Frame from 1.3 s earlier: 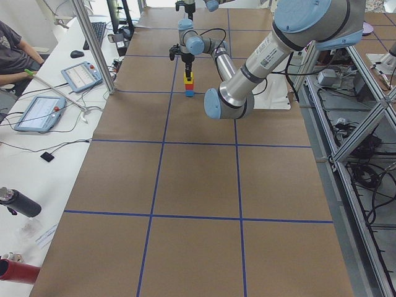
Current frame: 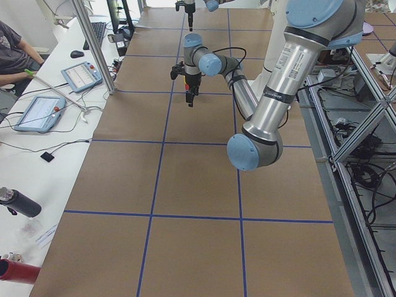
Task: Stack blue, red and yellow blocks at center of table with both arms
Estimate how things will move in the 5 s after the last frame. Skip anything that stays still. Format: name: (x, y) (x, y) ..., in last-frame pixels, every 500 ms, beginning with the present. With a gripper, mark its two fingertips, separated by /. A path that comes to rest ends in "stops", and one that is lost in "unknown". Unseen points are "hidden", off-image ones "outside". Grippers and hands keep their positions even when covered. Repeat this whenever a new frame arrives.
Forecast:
robot's left gripper: (191, 107)/(196, 96) (180, 151)/(189, 136) (176, 176)/(184, 157) (176, 183)/(183, 165) (176, 184)/(183, 166) (175, 183)/(183, 165) (175, 183)/(182, 165) (174, 185)/(182, 167) (174, 185)/(182, 167) (174, 186)/(182, 168) (175, 194)/(181, 175)
robot's right gripper: (192, 33)/(192, 27) (192, 33)/(192, 27) (191, 24)/(191, 19) (192, 14)/(192, 10) stops

